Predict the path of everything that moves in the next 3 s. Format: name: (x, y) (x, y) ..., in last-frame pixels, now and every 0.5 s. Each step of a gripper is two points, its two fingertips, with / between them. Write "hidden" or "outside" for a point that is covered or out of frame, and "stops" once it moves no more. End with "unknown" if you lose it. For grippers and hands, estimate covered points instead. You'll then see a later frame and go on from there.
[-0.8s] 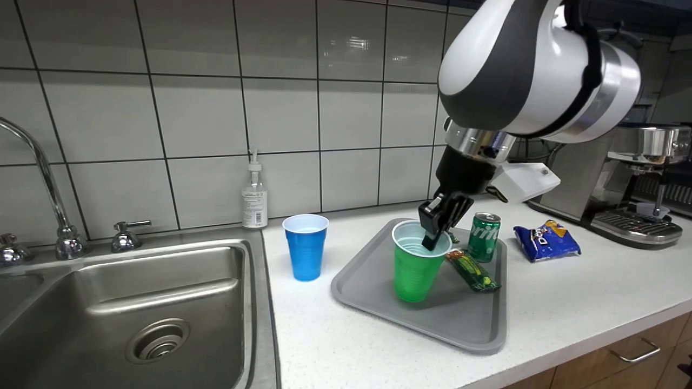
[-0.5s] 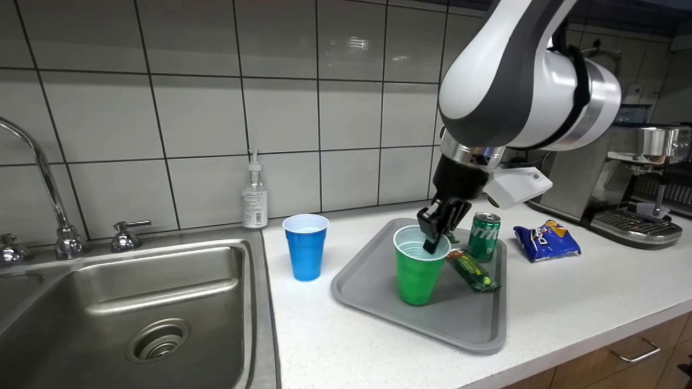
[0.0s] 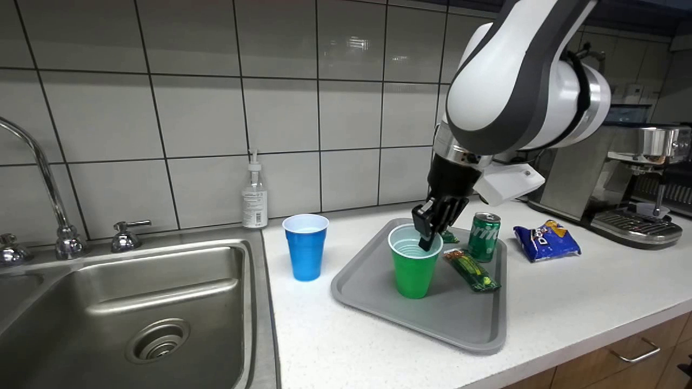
gripper: (429, 245)/(424, 248) (436, 236)/(415, 248) (442, 226)/(415, 240) (446, 208)/(419, 221) (461, 201)/(434, 215) (473, 193)/(445, 207) (475, 191)/(447, 205)

